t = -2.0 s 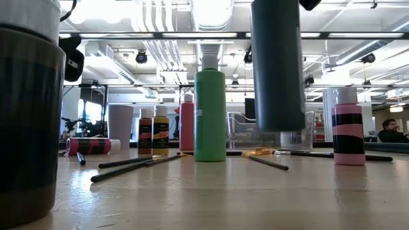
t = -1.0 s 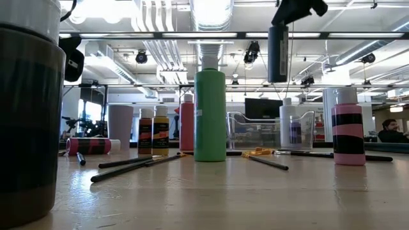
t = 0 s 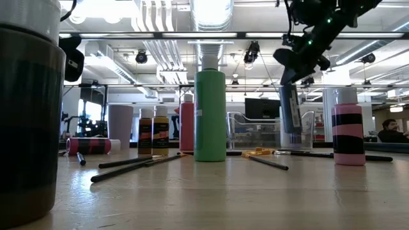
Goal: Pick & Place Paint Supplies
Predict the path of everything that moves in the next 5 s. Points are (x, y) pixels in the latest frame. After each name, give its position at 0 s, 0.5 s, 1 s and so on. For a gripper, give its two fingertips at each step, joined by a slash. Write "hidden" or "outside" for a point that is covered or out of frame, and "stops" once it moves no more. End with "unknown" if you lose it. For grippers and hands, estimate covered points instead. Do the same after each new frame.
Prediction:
dark blue-gray paint bottle: (290, 105) (297, 117) (298, 119) stops
robot's right gripper: (282, 84)/(286, 84) (289, 95)/(294, 95) (290, 100)/(296, 100) (289, 99)/(298, 99) (291, 90)/(300, 89) (274, 47)/(281, 50) (245, 5)/(248, 9) (235, 21)/(236, 22) (248, 37)/(249, 39) (301, 15)/(299, 21) (363, 8)/(357, 18)

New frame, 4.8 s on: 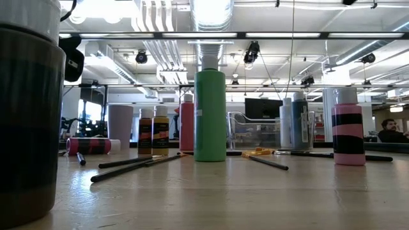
robot's right gripper: outside/(349, 3) (360, 38)/(353, 48) (335, 58)/(330, 69) (318, 57)/(317, 69) (309, 72)/(307, 81) (328, 73)/(323, 82) (337, 80)/(330, 89) (342, 85)/(336, 93) (349, 97)/(341, 103) (345, 94)/(338, 98) (360, 87)/(352, 91)

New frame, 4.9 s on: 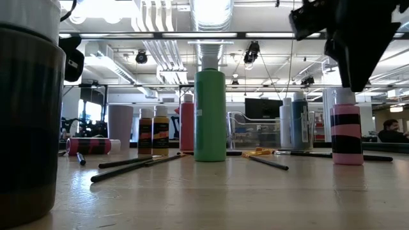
light pink paint bottle with black stripes: (346, 127) (346, 127) (345, 127) (344, 127) (344, 127) (344, 127) (346, 127) (351, 127) (351, 127) (350, 126) (341, 119)
robot's right gripper: (359, 90)/(350, 92) (355, 92)/(350, 99) (343, 93)/(341, 97) (341, 95)/(339, 98) (312, 74)/(312, 85) (306, 83)/(306, 93) (318, 87)/(314, 95) (346, 89)/(339, 97) (352, 96)/(345, 103) (351, 99)/(346, 103) (346, 94)/(342, 98)

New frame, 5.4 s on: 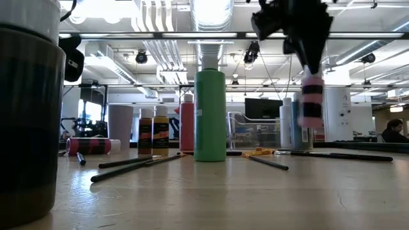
light pink paint bottle with black stripes: (312, 96) (272, 83) (264, 85) (262, 106) (266, 121) (276, 132) stops
robot's right gripper: (313, 72)/(311, 75) (263, 60)/(264, 61) (266, 73)/(268, 73) (263, 95)/(263, 94) (266, 110)/(267, 110) (275, 118)/(276, 118) (275, 122)/(276, 122) (276, 122)/(276, 121) (276, 123)/(277, 122) (277, 113)/(277, 112) (273, 71)/(275, 70)

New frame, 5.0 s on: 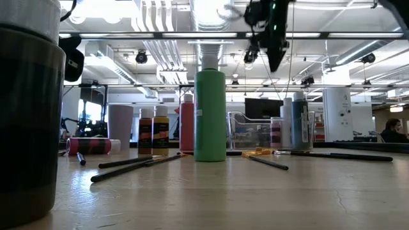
black-handled paintbrush: (298, 152) (298, 152) (298, 152) (298, 152) (298, 152) (298, 152) (298, 152) (298, 152) (297, 152) (295, 147) (296, 122)
robot's right gripper: (273, 71)/(275, 70) (270, 19)/(272, 21) (268, 47)/(269, 48) (263, 89)/(267, 89) (253, 99)/(257, 98) (256, 115)/(261, 115) (257, 140)/(262, 137) (257, 148)/(262, 145) (258, 153)/(263, 150) (261, 151)/(261, 151) (256, 115)/(256, 115)

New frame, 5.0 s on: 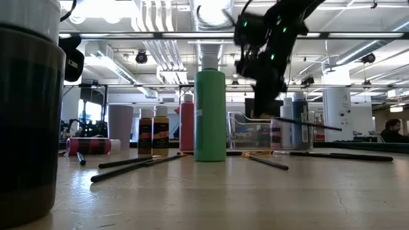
black-handled paintbrush: (296, 122) (269, 70) (243, 18) (233, 11) (214, 6) (185, 12) (176, 16) stops
robot's left gripper: (80, 45)/(54, 26) (80, 45)/(54, 26) (79, 45)/(55, 25) (94, 38)/(76, 20) (100, 12)/outside (122, 8)/outside (163, 10)/(160, 2) outside outside outside outside
robot's right gripper: (256, 115)/(256, 115) (242, 36)/(242, 36) outside outside outside outside outside stops

